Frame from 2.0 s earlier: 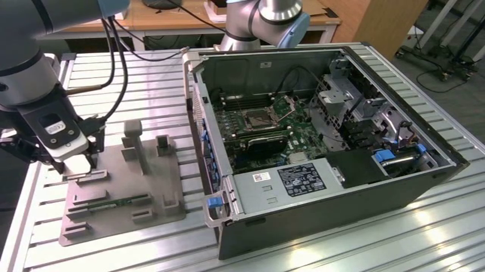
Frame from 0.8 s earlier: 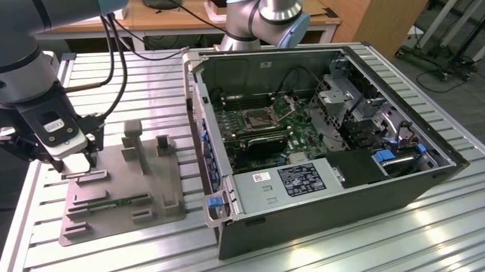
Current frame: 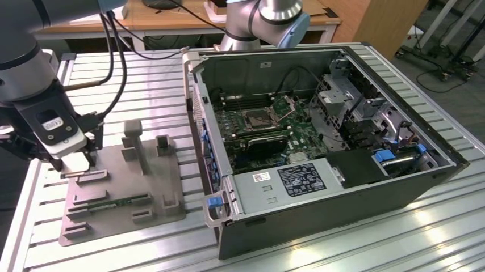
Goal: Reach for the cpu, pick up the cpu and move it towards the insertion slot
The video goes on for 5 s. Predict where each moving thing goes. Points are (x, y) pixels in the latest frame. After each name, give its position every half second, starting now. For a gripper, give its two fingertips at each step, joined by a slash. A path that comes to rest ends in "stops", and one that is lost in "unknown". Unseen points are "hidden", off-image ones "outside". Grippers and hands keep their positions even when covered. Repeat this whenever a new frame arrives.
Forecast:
square silver CPU: (75, 162) (74, 162) (74, 161) (73, 160) (72, 159) (72, 158) (71, 158) (71, 157) (70, 156) stops
black two-finger gripper: (59, 168)/(92, 162) (58, 167)/(91, 161) (57, 166)/(91, 160) (56, 165)/(90, 160) (56, 164)/(90, 159) (56, 164)/(89, 158) (55, 163)/(89, 157) (55, 163)/(89, 157) (54, 162)/(88, 156) stops

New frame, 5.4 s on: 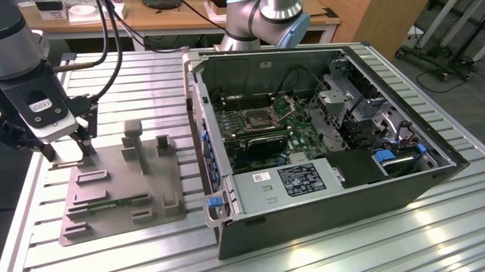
square silver CPU: (67, 153) (66, 151) (65, 149) (64, 147) (63, 145) (61, 143) (61, 143) (60, 142) stops
black two-finger gripper: (51, 158)/(86, 153) (49, 156)/(85, 151) (48, 155)/(84, 149) (47, 153)/(83, 147) (45, 151)/(82, 145) (44, 149)/(81, 143) (43, 149)/(80, 143) (42, 148)/(80, 142) stops

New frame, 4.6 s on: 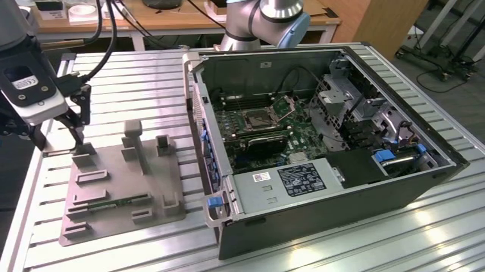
square silver CPU: (59, 140) (58, 138) (57, 137) (56, 136) (55, 134) (55, 134) (54, 133) (53, 131) stops
black two-finger gripper: (41, 146)/(79, 141) (40, 144)/(78, 139) (39, 143)/(77, 138) (38, 142)/(77, 137) (37, 141)/(76, 135) (37, 141)/(76, 135) (36, 139)/(75, 134) (34, 137)/(74, 132) stops

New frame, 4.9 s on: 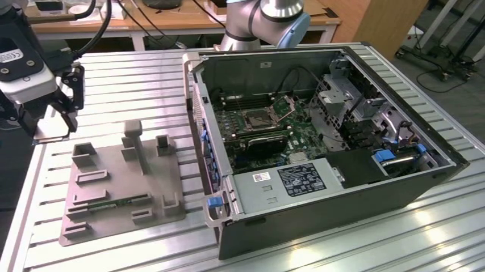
black two-finger gripper: (33, 134)/(73, 129) (32, 134)/(73, 128) (31, 133)/(72, 128) (31, 133)/(72, 127) (30, 132)/(72, 126) (30, 131)/(72, 126) (29, 131)/(71, 125) (29, 130)/(71, 125) (28, 129)/(71, 124) stops

